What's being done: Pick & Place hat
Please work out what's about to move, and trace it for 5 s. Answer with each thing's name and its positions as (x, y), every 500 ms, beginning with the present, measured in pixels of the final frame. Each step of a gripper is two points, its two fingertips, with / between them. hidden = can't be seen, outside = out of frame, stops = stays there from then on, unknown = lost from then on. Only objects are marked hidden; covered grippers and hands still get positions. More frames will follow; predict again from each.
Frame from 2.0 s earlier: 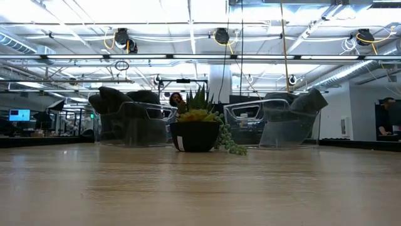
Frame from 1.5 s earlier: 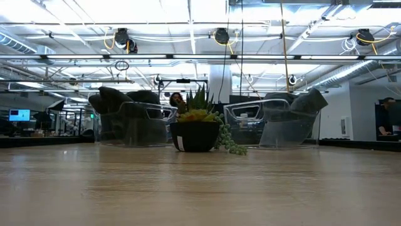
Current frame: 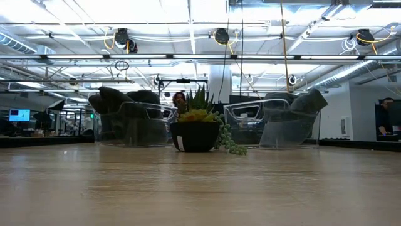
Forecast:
grey baseball cap: hidden hidden hidden hidden hidden hidden hidden (239, 9) (249, 16) (269, 32) (274, 61)
robot's left gripper: outside outside outside outside outside outside outside outside (137, 9)/outside (138, 16)/(139, 2) (143, 15)/(147, 0)
robot's right gripper: outside outside outside outside outside outside outside outside outside outside (261, 38)/(261, 38)

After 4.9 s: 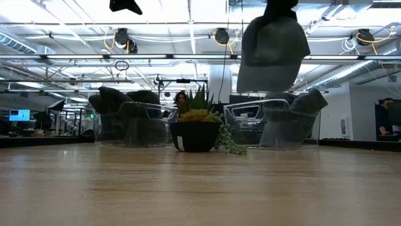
grey baseball cap: (273, 55) (280, 86) (281, 98) (283, 110) (283, 114) stops
robot's right gripper: (259, 31)/(259, 31) (265, 60)/(265, 60) (270, 85)/(271, 86) (278, 97)/(282, 99) (273, 71)/(283, 77) (280, 26)/(288, 36) (292, 10)/(303, 25) outside/(310, 15) outside outside outside/(388, 25)

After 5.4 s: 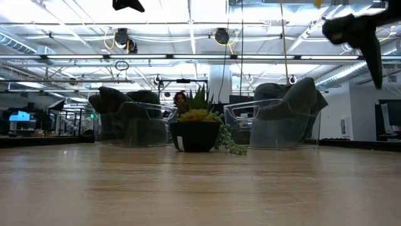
grey baseball cap: hidden hidden hidden hidden (398, 152) (392, 122) (381, 93) (332, 71) (270, 39) (251, 27) (242, 20)
robot's left gripper: (144, 13)/outside outside outside (85, 5)/outside outside outside (62, 8)/outside (96, 42)/(94, 31) (105, 61)/(105, 52) (107, 70)/(108, 60) (106, 78)/(109, 68)
robot's right gripper: outside/(377, 93) outside/(373, 132) outside/(378, 145) outside/(379, 155) outside outside (368, 94)/(365, 95) (311, 36)/(309, 37) outside outside outside

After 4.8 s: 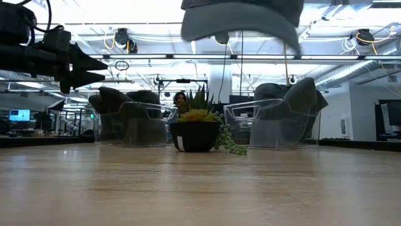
grey baseball cap: (243, 14) (239, 30) (249, 32) (267, 40) (270, 66) (274, 91) (275, 102) (276, 104) stops
robot's right gripper: outside outside outside (258, 3)/(258, 4) (262, 37)/(263, 37) (259, 63)/(260, 63) (262, 72)/(262, 72) (260, 77)/(267, 78) (238, 44)/(245, 48) (236, 8)/(242, 13) (260, 31)/(260, 31)

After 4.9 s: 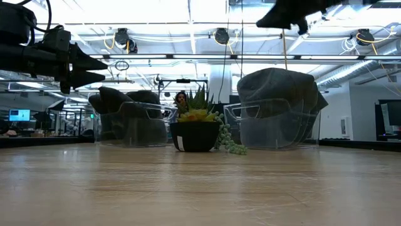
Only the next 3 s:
robot's right gripper: (254, 27)/(255, 28) (274, 42)/(274, 42) (291, 49)/(291, 49) (299, 69)/(299, 69) (302, 86)/(302, 86) stops

